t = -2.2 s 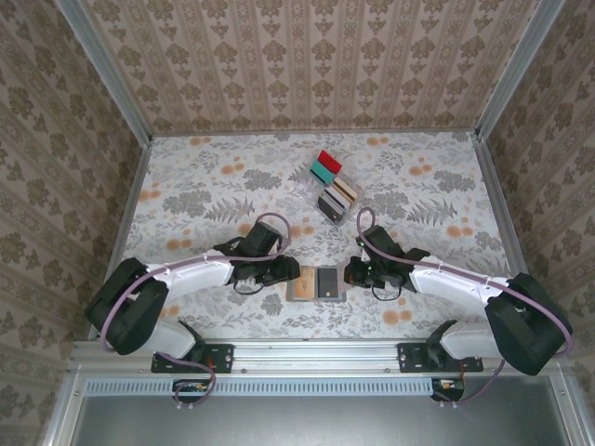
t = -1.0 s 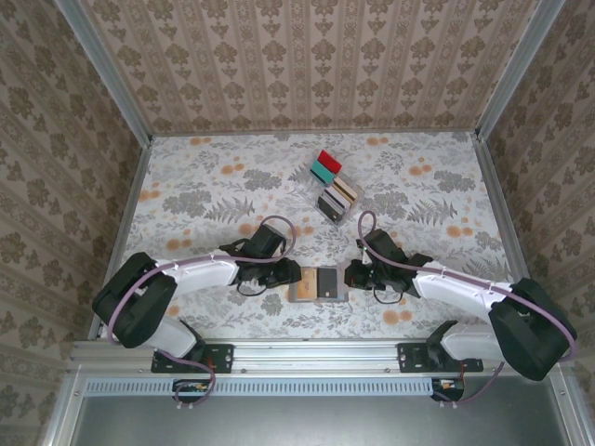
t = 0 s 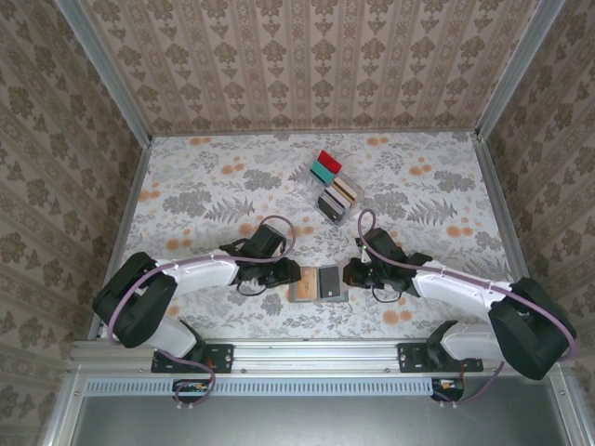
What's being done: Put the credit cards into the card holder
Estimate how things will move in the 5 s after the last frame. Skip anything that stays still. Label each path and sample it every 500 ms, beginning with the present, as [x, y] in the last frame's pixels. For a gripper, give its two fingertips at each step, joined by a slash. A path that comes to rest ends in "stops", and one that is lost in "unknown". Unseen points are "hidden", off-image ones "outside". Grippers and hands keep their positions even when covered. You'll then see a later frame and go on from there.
pale pink card: [344, 276] [337, 269] [327, 270] [324, 272] [340, 260] [339, 263] [325, 277] [323, 279] [323, 279] [323, 281] [319, 282]
robot's left gripper: [288, 279]/[298, 277] [288, 279]/[298, 277] [284, 271]/[299, 267] [280, 267]/[297, 263] [277, 267]/[296, 263] [280, 276]/[296, 272] [283, 277]/[296, 274] [286, 279]/[295, 277] stops
robot's right gripper: [344, 277]/[345, 277] [337, 269]/[338, 269] [328, 269]/[329, 269] [326, 271]/[327, 271] [339, 267]/[340, 268] [332, 272]/[332, 272] [325, 278]/[326, 279] [323, 279]/[324, 279] [323, 283]/[323, 283] [325, 282]/[326, 282] [320, 284]/[321, 284]

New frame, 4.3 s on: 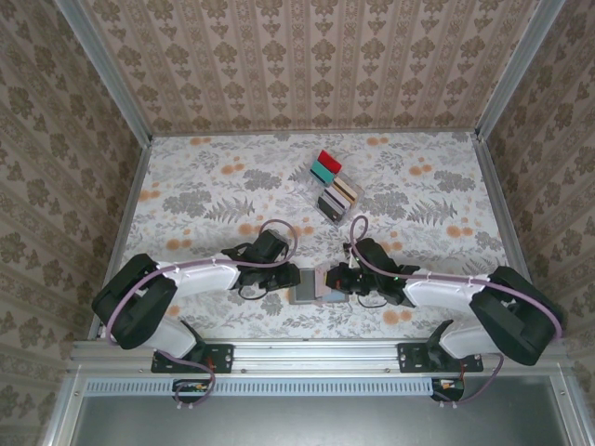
pale pink card: [324, 281] [321, 282] [317, 283] [314, 284] [312, 285] [311, 286] [311, 286] [308, 286] [304, 285] stops
robot's left gripper: [288, 282]/[297, 280] [288, 282]/[297, 280] [288, 282]/[297, 280] [288, 282]/[297, 280] [288, 282]/[297, 280] [287, 282]/[296, 279] [287, 282]/[295, 280] [287, 282]/[296, 280] [287, 282]/[295, 279] [280, 277]/[291, 272] [273, 246]/[287, 239]
robot's right gripper: [325, 281]/[325, 281] [321, 284]/[321, 284] [320, 285]/[321, 285] [314, 287]/[317, 288] [315, 287]/[322, 289] [310, 288]/[316, 290] [313, 286]/[323, 288] [315, 287]/[319, 288] [309, 285]/[314, 287] [316, 263]/[327, 265] [341, 200]/[355, 200]

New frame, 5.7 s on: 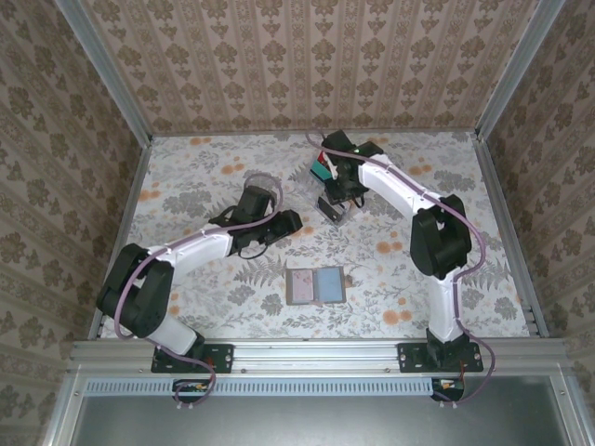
clear stand with colored cards: [332, 188] [332, 188] [333, 188] [334, 186] [336, 185] [337, 184] [338, 184] [339, 183] stops
robot's right gripper: [335, 199]/[346, 195] [333, 202]/[343, 196] [335, 199]/[344, 192] [337, 199]/[345, 193] [340, 197]/[347, 191] [342, 196]/[349, 190] [344, 195]/[351, 189] [346, 192]/[351, 188] stops

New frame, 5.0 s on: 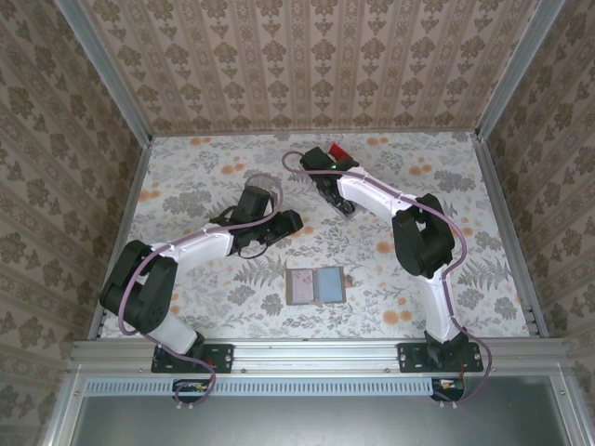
pale card with black stripe: [346, 196] [347, 195] [349, 195] [341, 200] [339, 201] [331, 205] [325, 207] [321, 205] [317, 204] [314, 200] [305, 211]
robot's left gripper: [285, 232]/[300, 225] [285, 232]/[300, 225] [286, 232]/[300, 225] [286, 232]/[300, 225] [286, 233]/[300, 225] [284, 225]/[298, 216] [303, 210]/[311, 199] [310, 203]/[311, 200] [308, 201]/[308, 201] [309, 202]/[310, 199] [301, 211]/[301, 211]
robot's right gripper: [349, 189]/[352, 187] [349, 190]/[349, 189] [348, 191]/[349, 191] [340, 200]/[340, 200] [342, 200]/[343, 200] [343, 195]/[343, 195] [327, 206]/[327, 206] [325, 204]/[326, 204] [325, 206]/[326, 206] [322, 201]/[322, 201] [326, 205]/[331, 209]

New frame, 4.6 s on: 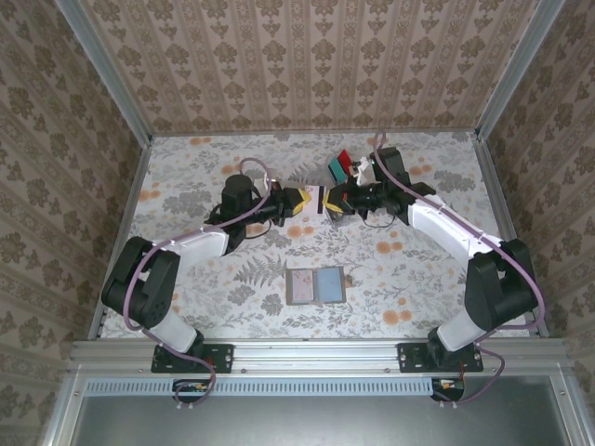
pale card with black stripe: [313, 200] [303, 214] [295, 234] [296, 261] [301, 279] [304, 281] [307, 283] stops
robot's left gripper: [309, 199]/[309, 199] [298, 213]/[298, 213] [288, 230]/[288, 229] [291, 265]/[291, 265] [299, 271]/[299, 271] [304, 275]/[304, 275] [305, 277]/[306, 277] stops
robot's right gripper: [323, 202]/[324, 202] [329, 207]/[334, 211] [332, 228]/[339, 232] [326, 269]/[330, 271] [340, 273]/[344, 274] [352, 281]/[355, 281] [354, 284]/[357, 284] [353, 284]/[357, 284] [353, 284]/[357, 284] [342, 272]/[344, 272] [346, 280]/[346, 280]

